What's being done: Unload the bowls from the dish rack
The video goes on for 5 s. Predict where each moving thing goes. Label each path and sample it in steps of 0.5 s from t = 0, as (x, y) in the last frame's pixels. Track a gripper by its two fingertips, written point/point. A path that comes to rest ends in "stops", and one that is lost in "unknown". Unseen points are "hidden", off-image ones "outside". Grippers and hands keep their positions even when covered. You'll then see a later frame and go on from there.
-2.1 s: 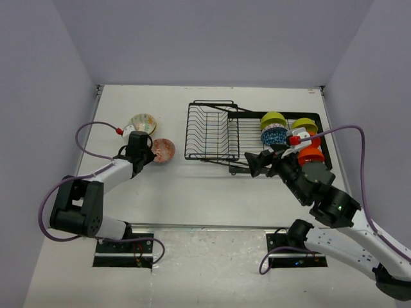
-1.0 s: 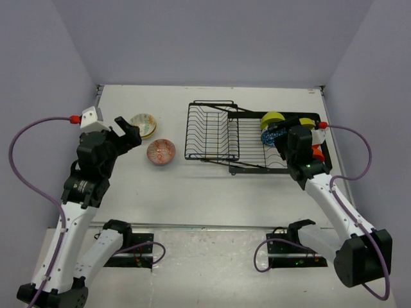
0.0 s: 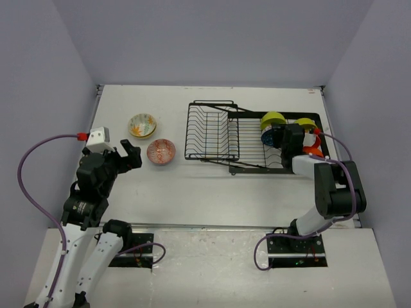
blue patterned bowl: (275, 135) (275, 135) (275, 135) (273, 125) (262, 117) (202, 156) (192, 167) (196, 159) (183, 154) (162, 146) (156, 138)
robot's left gripper: (114, 152)/(139, 148) (116, 151)/(140, 148) (118, 151)/(142, 147) (119, 150)/(144, 148) (120, 150)/(144, 148) (147, 131)/(168, 133) (167, 147)/(188, 154) (174, 158)/(184, 162) (167, 151)/(167, 151) (144, 145)/(144, 145) (143, 141)/(143, 141)
robot's right gripper: (273, 124)/(274, 132) (274, 125)/(274, 126) (273, 126)/(273, 126) (268, 118)/(268, 118) (261, 115)/(261, 115) (196, 173)/(196, 172) (196, 192)/(196, 191) (191, 178)/(191, 177) (176, 171)/(176, 169) (184, 167)/(202, 144) (231, 162)/(255, 147)

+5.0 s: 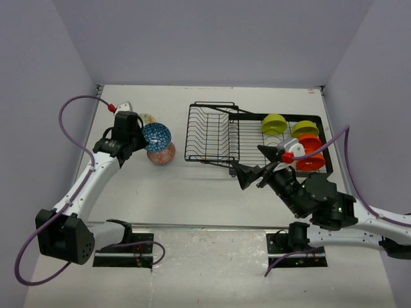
blue patterned bowl: (155, 137) (162, 147) (164, 149) stops
robot's left gripper: (142, 141)/(142, 141) (150, 149)/(150, 149) (151, 151)/(151, 151) (145, 150)/(157, 146) (135, 147)/(153, 141) (101, 151)/(126, 144) (107, 155)/(131, 147) (108, 154)/(132, 147) (113, 153)/(137, 148) stops
robot's right gripper: (231, 161)/(255, 145) (232, 165)/(256, 154) (230, 170)/(252, 158) (228, 171)/(250, 158) (231, 158)/(253, 152) (257, 129)/(269, 143) (270, 128)/(278, 144) (270, 115)/(271, 134) (274, 114)/(274, 129) (273, 114)/(273, 122) (273, 117)/(273, 118)

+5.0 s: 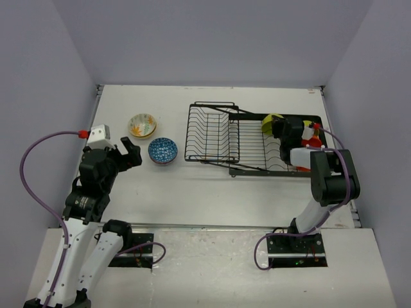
robot's right gripper: (273, 117)/(273, 118) (274, 117)/(274, 117) (270, 115)/(271, 116) (269, 115)/(269, 116) (264, 116)/(265, 117) (263, 116)/(263, 116) (264, 115)/(265, 116) (267, 114)/(268, 115) (268, 115)/(268, 115) stops

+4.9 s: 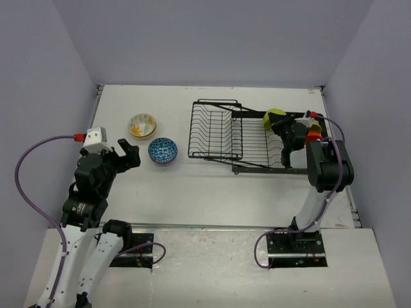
lime green bowl: (275, 119) (274, 118) (275, 117) (274, 117) (273, 96) (238, 113) (212, 134) (220, 145) (224, 150) (208, 139) (151, 141)
robot's left gripper: (113, 151)/(137, 146) (112, 151)/(137, 146) (112, 151)/(137, 146) (112, 151)/(137, 146) (112, 151)/(136, 146) (114, 150)/(138, 146) (158, 105)/(181, 109) (206, 140)/(227, 152) (214, 149)/(218, 151) (196, 137)/(196, 137) (105, 144)/(105, 144)
robot's right gripper: (270, 113)/(271, 113) (269, 112)/(270, 112) (272, 110)/(272, 111) (270, 110)/(270, 111) (267, 94)/(268, 95) (260, 97)/(261, 97) (207, 164)/(208, 163) (219, 178)/(219, 177) (224, 174)/(224, 173) (216, 178)/(225, 150) (252, 147)/(279, 138)

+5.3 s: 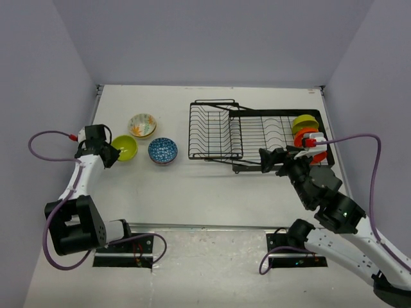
robot's left gripper: (115, 158)/(115, 158) (118, 164)/(118, 163) (111, 168)/(125, 152) (99, 138)/(122, 129) (108, 155)/(131, 147) (110, 154)/(133, 148) stops
robot's right gripper: (260, 148)/(285, 145) (260, 149)/(284, 147) (269, 141)/(293, 144) (296, 140)/(306, 158) (316, 143)/(315, 160) (314, 143)/(313, 157) (315, 141)/(314, 150) (312, 144)/(312, 145) (312, 145)/(312, 146) (311, 143)/(311, 144) (310, 142)/(310, 143)

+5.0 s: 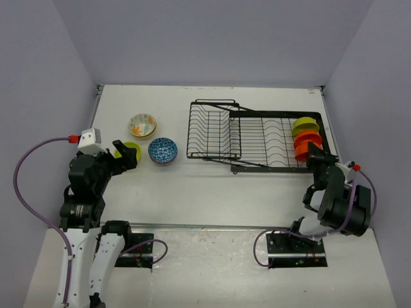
orange bowl: (308, 151) (304, 141) (281, 124) (253, 143) (230, 163) (228, 162) (227, 159) (209, 156) (188, 156) (167, 163) (150, 176)
robot's left gripper: (111, 154)/(135, 149) (111, 154)/(134, 149) (128, 127)/(150, 127) (196, 131)/(221, 141) (211, 140)/(235, 151) (210, 146)/(233, 154) (188, 147)/(215, 154) (208, 153)/(212, 154) (196, 155)/(197, 155) (137, 160)/(137, 160) (138, 184)/(139, 184)
robot's right gripper: (310, 142)/(310, 143) (311, 133)/(311, 134) (273, 128)/(274, 127) (234, 176)/(235, 175) (222, 195)/(223, 194) (224, 193)/(224, 191) (217, 181)/(218, 180) (214, 178)/(214, 176) (205, 186)/(209, 170) (219, 165)/(240, 144) (255, 138)/(280, 136)

